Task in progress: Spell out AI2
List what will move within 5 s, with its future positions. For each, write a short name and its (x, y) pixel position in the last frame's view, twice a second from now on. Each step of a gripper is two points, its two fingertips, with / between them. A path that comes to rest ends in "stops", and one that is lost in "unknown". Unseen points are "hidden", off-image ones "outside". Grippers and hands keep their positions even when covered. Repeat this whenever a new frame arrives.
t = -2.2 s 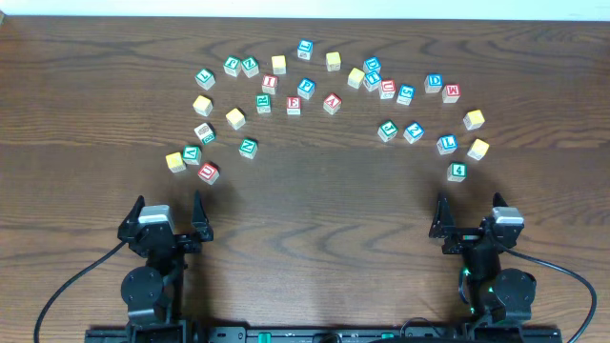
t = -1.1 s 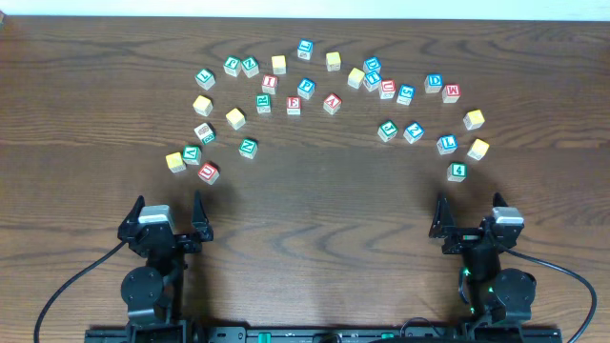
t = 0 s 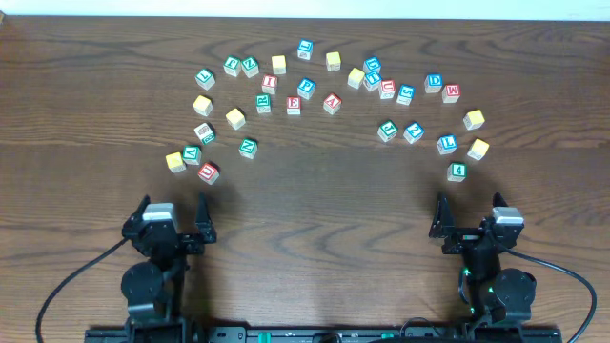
robot's left gripper: (151, 197)/(201, 194) (136, 142)/(193, 143) (137, 91)/(192, 90) stops
robot's right gripper: (442, 193)/(492, 194) (442, 193)/(492, 194) (442, 193)/(493, 193) (433, 187)/(483, 183) (430, 120)/(480, 113) (416, 44)/(461, 40) (353, 21)/(395, 13) (321, 36)/(355, 28) (311, 73)/(340, 76) (321, 86)/(348, 94) (321, 88)/(346, 97)

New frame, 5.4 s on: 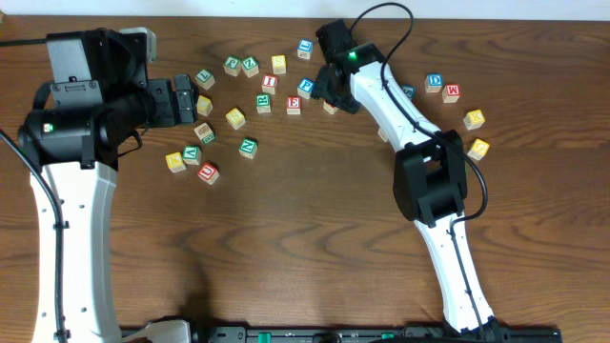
red letter A block: (332, 104) (332, 104) hidden hidden hidden (332, 118) (316, 134) (308, 143) (301, 152) (297, 156) (297, 156)
robot's right gripper: (322, 94)/(344, 103) (327, 101)/(341, 105) (329, 107)/(342, 105) (327, 110)/(343, 106) (332, 110)/(341, 108) (335, 115)/(343, 115) (302, 150)/(310, 150) (293, 159)/(302, 159) (291, 162)/(308, 161) (297, 124)/(323, 123) (329, 92)/(357, 91)

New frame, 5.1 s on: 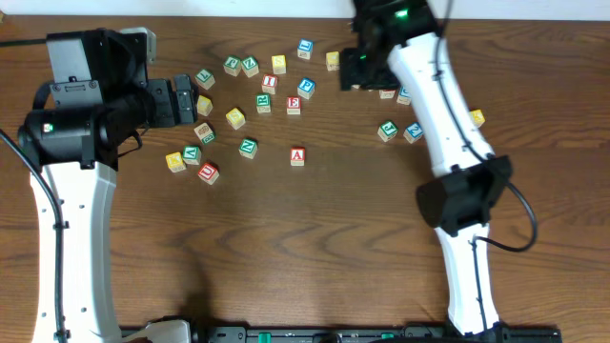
robot's left gripper: (142, 92)/(195, 91) (160, 59)/(211, 55) (224, 35)/(270, 37) (247, 57)/(286, 62) (249, 65)/(286, 68) (251, 71)/(285, 73) (252, 75)/(281, 78) (255, 75)/(271, 77) (255, 69)/(269, 71) (262, 65)/(277, 67) (249, 67)/(274, 68)
robot's right gripper: (347, 84)/(376, 85) (418, 64)/(451, 70) (419, 70)/(454, 76) (419, 70)/(455, 77) (418, 71)/(455, 77) (418, 74)/(456, 80) stops

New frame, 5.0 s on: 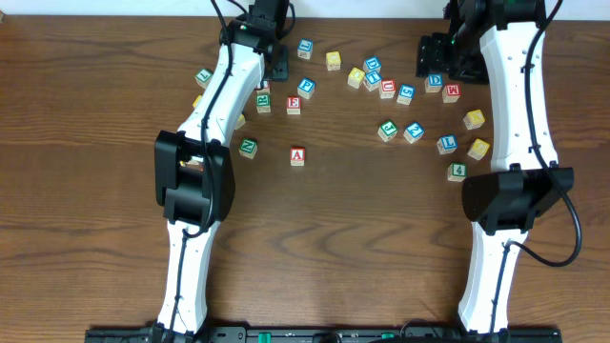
red letter I block: (263, 85) (263, 85) hidden hidden hidden hidden hidden (321, 140) (326, 150) (330, 160) (330, 163)
robot's left gripper: (249, 67)/(274, 68) (249, 77)/(276, 78) (250, 85)/(277, 86) (255, 82)/(274, 82) (255, 84)/(268, 85) (256, 85)/(267, 85) (267, 61)/(280, 62) (306, 112)/(319, 113) (324, 148)/(336, 150) (326, 156)/(337, 158) (323, 158)/(334, 159)

